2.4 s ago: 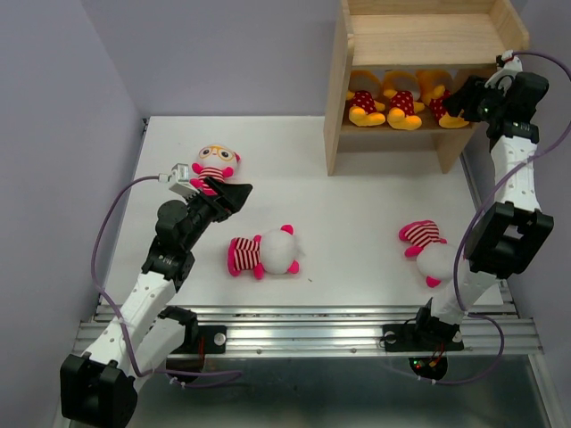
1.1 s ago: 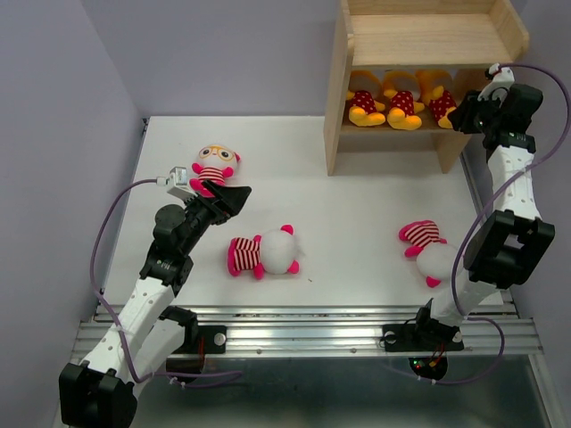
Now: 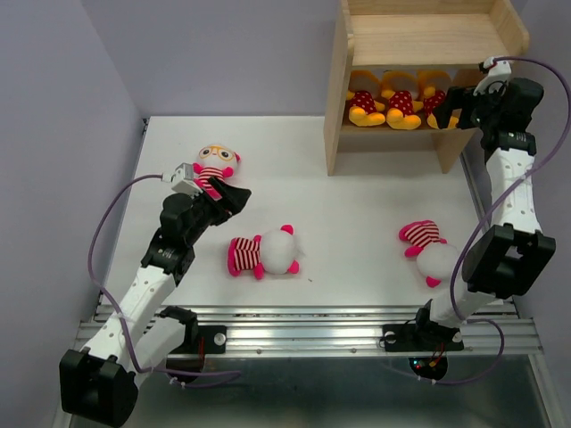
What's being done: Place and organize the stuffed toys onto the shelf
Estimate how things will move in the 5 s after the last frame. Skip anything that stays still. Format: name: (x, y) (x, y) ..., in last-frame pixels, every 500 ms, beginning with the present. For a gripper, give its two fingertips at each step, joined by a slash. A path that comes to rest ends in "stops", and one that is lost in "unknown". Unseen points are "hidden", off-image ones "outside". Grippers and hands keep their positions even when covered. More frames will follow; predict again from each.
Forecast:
pink and white striped plush: (215, 170) (215, 170) (216, 171) (225, 175) (256, 190) (285, 192) (282, 191) (279, 186) (285, 156) (315, 76) (365, 13)
robot's left gripper: (228, 201)/(248, 190) (206, 217)/(228, 198) (178, 186)/(200, 171) (211, 179)/(212, 179) (244, 197)/(244, 197) (281, 199)/(281, 199) (280, 200)/(280, 200) (274, 200)/(276, 197) (240, 184)/(253, 170) (216, 185)/(234, 173) (219, 192)/(238, 180)
robot's right gripper: (434, 109)/(464, 104) (423, 139)/(448, 123) (404, 175)/(421, 152) (374, 206)/(382, 181) (324, 238)/(316, 207) (285, 225)/(277, 193) (290, 219)/(283, 191) (286, 206)/(285, 202) (287, 182)/(287, 178) (305, 86)/(307, 80) (361, 30)/(365, 25)

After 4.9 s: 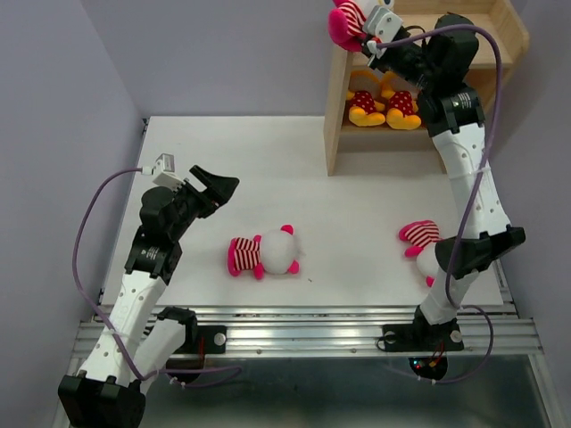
pink and white striped plush: (356, 14) (379, 12) (375, 18) (373, 24) stops
pink and white striped plush: (265, 253) (265, 253) (265, 253) (265, 253) (265, 253) (265, 253) (271, 252) (293, 246) (313, 244) stops
robot's left gripper: (218, 191)/(237, 179) (220, 197)/(239, 184) (221, 196)/(239, 184) (221, 196)/(239, 184) (223, 198)/(242, 187) (250, 207)/(269, 201) (277, 241)/(295, 242) (306, 237)/(306, 237) (330, 230)/(330, 230) (322, 221)/(330, 220) (297, 204)/(312, 216)
robot's right gripper: (353, 32)/(356, 27) (379, 21)/(382, 16) (374, 30)/(378, 24) (371, 46)/(392, 11) (375, 43)/(400, 4) (381, 93)/(400, 49) (374, 188)/(382, 156) (351, 247)/(344, 216) (341, 257)/(328, 225) (331, 240)/(328, 232) (325, 240)/(323, 232)

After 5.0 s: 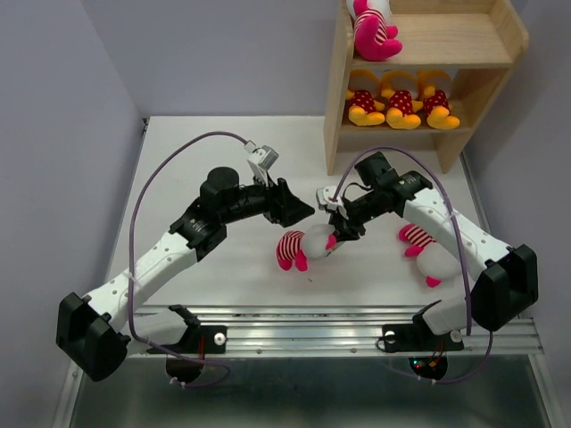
pink and white striped plush: (309, 245) (303, 233) (311, 231) (295, 225) (297, 216) (295, 213) (294, 211) (294, 213) (297, 206) (306, 152) (315, 64)
robot's left gripper: (300, 200)/(314, 210) (291, 222)/(304, 242) (307, 228)/(307, 228) (291, 219)/(291, 219) (282, 209)/(282, 209) (278, 206)/(278, 206) (277, 207)/(277, 207) (279, 209)/(279, 209) (280, 211)/(277, 199) (254, 162)/(263, 156) (232, 184)/(248, 178)
robot's right gripper: (327, 242)/(325, 234) (315, 230)/(314, 224) (321, 227)/(320, 221) (321, 215)/(319, 186) (321, 246)/(310, 213) (311, 245)/(307, 214) (306, 236)/(305, 213) (302, 238)/(301, 227) (302, 229)/(302, 229) (312, 181)/(312, 181) (323, 88)/(323, 88)

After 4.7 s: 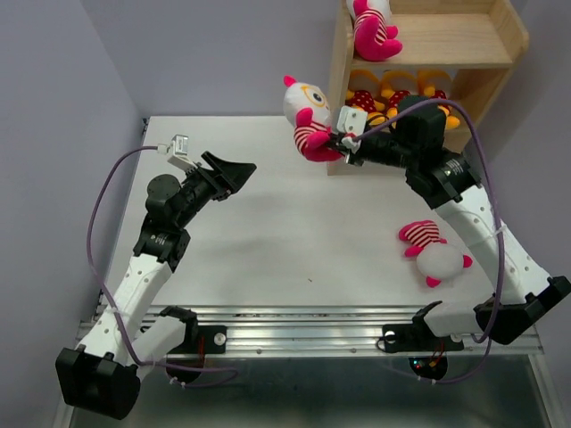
pink and white striped plush: (310, 119) (333, 39) (410, 11) (444, 14) (426, 25) (422, 25) stops
pink and white striped plush: (434, 252) (434, 252) (434, 252) (434, 252) (434, 252) (434, 252) (434, 252) (434, 252) (434, 252) (414, 245) (343, 214)
robot's left gripper: (241, 171)/(254, 164) (228, 184)/(246, 178) (227, 187)/(246, 180) (229, 188)/(248, 181) (231, 195)/(249, 188) (231, 195)/(249, 189) (233, 194)/(251, 190) (228, 195)/(249, 193) (237, 204)/(255, 202) (283, 227)/(301, 225) (314, 222)/(332, 224)
robot's right gripper: (316, 140)/(316, 140) (342, 46)/(342, 46) (424, 1)/(424, 1) (446, 16)/(446, 16) (430, 32)/(432, 29) (421, 43)/(442, 14) (427, 39)/outside (405, 147)/(422, 116) (415, 245)/(430, 226) (410, 231)/(410, 231) (338, 198)/(338, 198)

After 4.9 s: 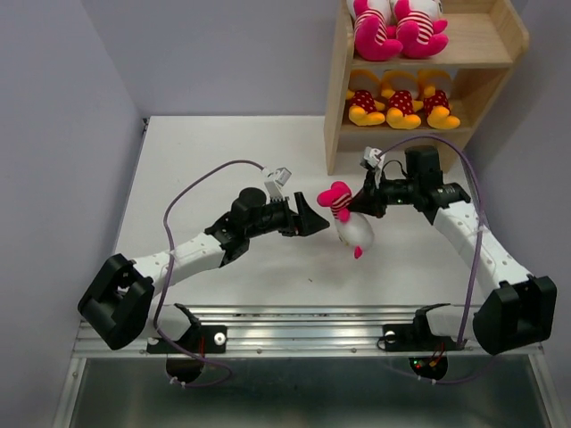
pink and white striped plush: (348, 219) (321, 191) (314, 185) (303, 201) (303, 221) (310, 231) (306, 229) (304, 219) (306, 147) hidden hidden
robot's left gripper: (311, 222)/(329, 223) (320, 215)/(338, 217) (311, 208)/(313, 209) (277, 200)/(279, 203) (273, 220)/(273, 223) (280, 223)/(280, 226) (280, 219)/(280, 222) (265, 190)/(278, 221) (229, 178)/(261, 192) (232, 183)/(265, 192) (237, 184)/(269, 193)
robot's right gripper: (346, 206)/(346, 206) (319, 178)/(319, 178) (321, 182)/(324, 179) (331, 214)/(340, 177) (333, 237)/(322, 201) (327, 255)/(312, 229) (317, 243)/(315, 240) (315, 232)/(315, 231) (318, 160)/(318, 159) (350, 13)/(351, 12) outside

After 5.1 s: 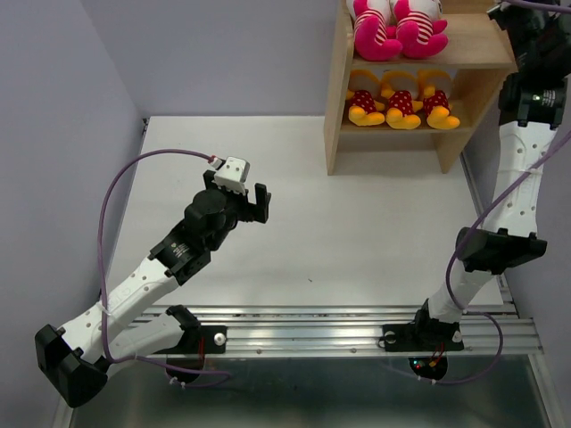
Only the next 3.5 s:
pink and white striped plush: hidden (504, 7) (483, 15) (476, 20) (471, 23) stops
robot's right gripper: outside (503, 8)/(504, 7) (487, 21)/(488, 20) (471, 38)/(491, 18) (462, 44)/(498, 8) (443, 77)/(474, 35) (423, 135)/(435, 122) (417, 177)/(446, 175)

